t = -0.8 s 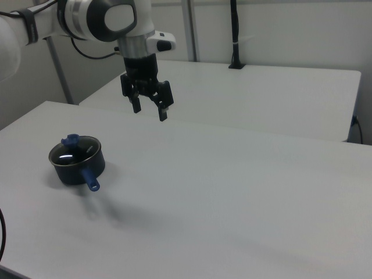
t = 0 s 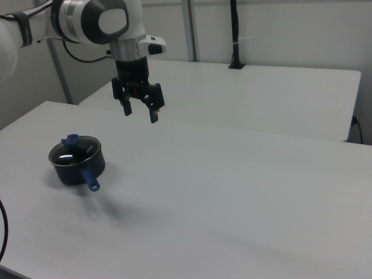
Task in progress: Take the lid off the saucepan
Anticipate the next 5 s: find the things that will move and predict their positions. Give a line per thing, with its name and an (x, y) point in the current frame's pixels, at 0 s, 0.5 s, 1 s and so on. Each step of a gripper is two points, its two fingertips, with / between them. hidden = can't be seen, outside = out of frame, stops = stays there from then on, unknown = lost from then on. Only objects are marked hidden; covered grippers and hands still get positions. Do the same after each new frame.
gripper: (155, 122)/(131, 115) (149, 121)/(125, 116) (119, 114)/(94, 111) (94, 123)/(72, 122) (82, 132)/(61, 131) (82, 140)/(64, 140) (80, 140)/(66, 140) (76, 139)/(60, 139) (76, 140)/(58, 140) (73, 145)/(56, 146) (72, 147)/(57, 147)

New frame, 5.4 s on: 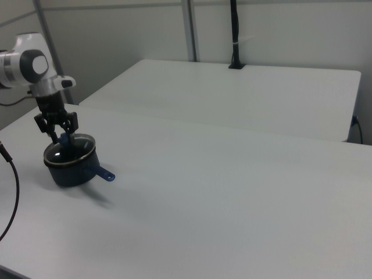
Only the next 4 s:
glass lid with blue knob: (69, 148) (107, 151) (145, 155) (165, 170) (173, 179) stops
gripper: (72, 143)/(58, 144) (88, 131)/(74, 130) (147, 147)/(132, 145) (176, 170)/(161, 168) (177, 174)/(162, 172) (178, 174)/(162, 173) (181, 168)/(159, 165) (158, 136)/(138, 131) (144, 121)/(123, 115)

